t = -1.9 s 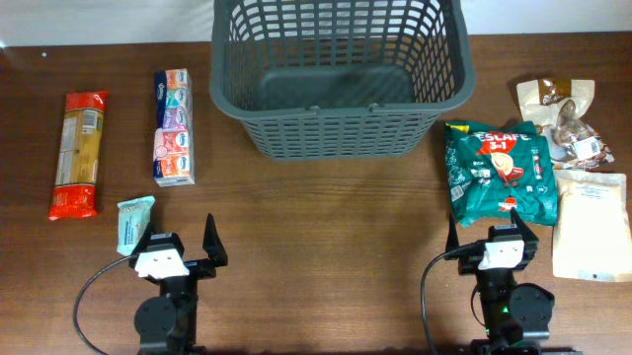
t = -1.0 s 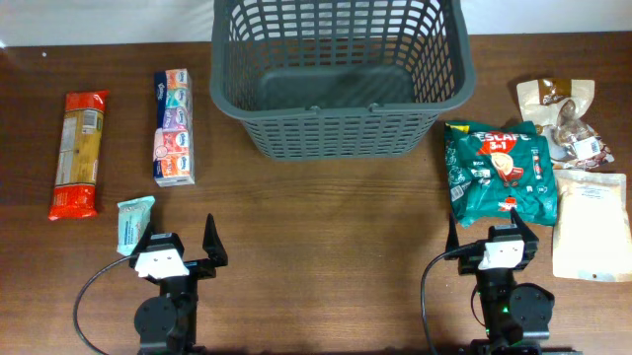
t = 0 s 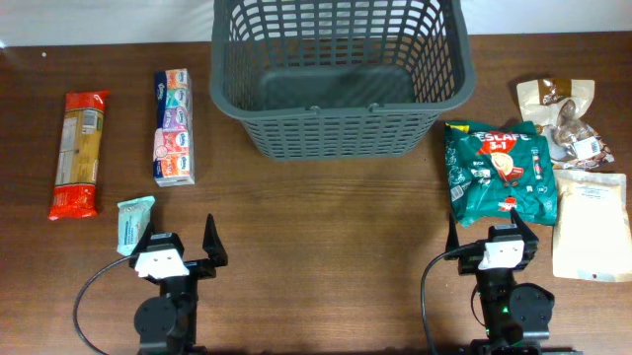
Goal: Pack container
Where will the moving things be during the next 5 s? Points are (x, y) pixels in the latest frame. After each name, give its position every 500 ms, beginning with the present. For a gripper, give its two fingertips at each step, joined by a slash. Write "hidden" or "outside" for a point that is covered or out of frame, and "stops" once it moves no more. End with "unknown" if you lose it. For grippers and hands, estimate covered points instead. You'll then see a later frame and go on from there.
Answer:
robot's right gripper: (453, 215)/(509, 209) (453, 215)/(509, 209) (453, 215)/(509, 209) (453, 215)/(509, 209) (451, 215)/(507, 205) (518, 212)/(595, 210) (520, 180)/(598, 172) (535, 133)/(613, 128) (561, 112)/(630, 115) (515, 127)/(567, 124) (506, 133)/(554, 132)

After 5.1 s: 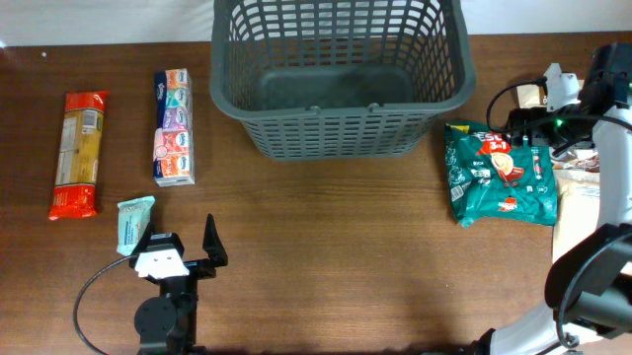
robot's right gripper: (504, 135)/(551, 135) (502, 146)/(548, 148) (494, 161)/(539, 163) (502, 161)/(549, 164) (521, 142)/(568, 147) (534, 143)/(573, 152) (528, 147)/(566, 155) (516, 162)/(551, 171) (507, 174)/(541, 182) (507, 175)/(540, 184) (500, 179)/(533, 189)

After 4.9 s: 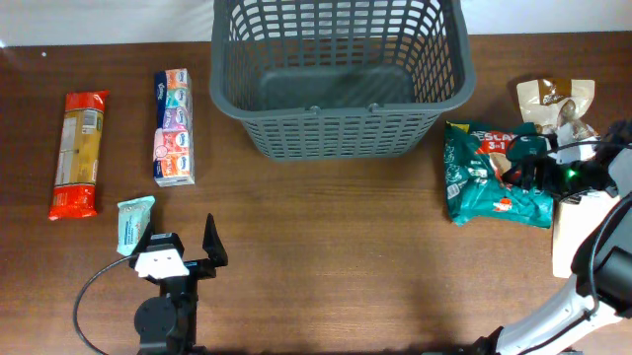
green Nescafe coffee bag: (498, 174) (488, 170) (490, 166) (504, 151) (533, 99) (560, 60) (504, 20) (468, 2) (421, 22) (378, 42) (366, 60)
robot's right gripper: (503, 179)/(536, 188) (508, 178)/(510, 179) (506, 177)/(508, 177) (522, 159)/(524, 159) (560, 105)/(563, 105) (603, 66)/(607, 66) (533, 25)/(536, 24) outside (421, 17)/(424, 16) (405, 46)/(407, 45) (383, 69)/(391, 66)

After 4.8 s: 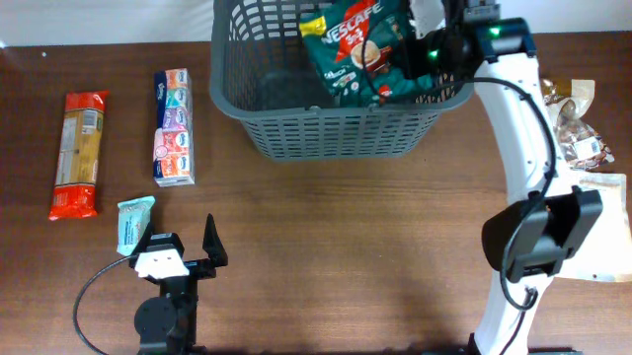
green Nescafe coffee bag: (367, 52) (365, 72) (363, 88) stops
robot's right gripper: (391, 56)/(394, 55) (372, 69)/(403, 56) (386, 46)/(432, 27) (567, 4)/outside (620, 62)/outside (582, 107)/outside (587, 110)/outside (558, 139)/(606, 136) (552, 145)/(598, 140) (554, 129)/(600, 124) (551, 124)/(596, 120)

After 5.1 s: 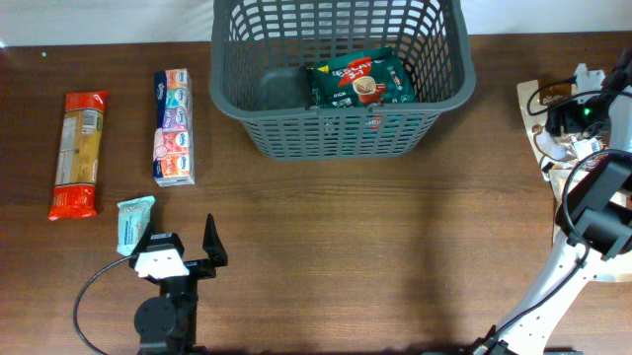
brown and cream mushroom pouch: (564, 125) (561, 123) (559, 121) (584, 72) (589, 24) (491, 9) (404, 19) (380, 41) (374, 58) (373, 66) (372, 72)
robot's right gripper: (548, 128)/(592, 124) (555, 133)/(572, 132) (562, 131)/(565, 131) (587, 78)/(591, 78) (597, 7)/(601, 6) outside (399, 5)/(403, 3) (389, 33)/(392, 32) (386, 69)/(389, 68) (386, 79)/(389, 77) (386, 82)/(388, 81)

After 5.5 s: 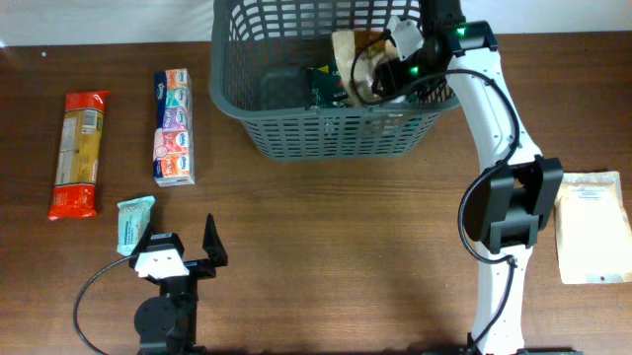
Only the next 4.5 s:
robot's right gripper: (373, 88)/(400, 77) (365, 85)/(401, 70) (384, 5)/outside outside outside (628, 133)/outside (616, 150)/outside (627, 180)/outside (582, 182)/(623, 217) (577, 187)/(624, 214)

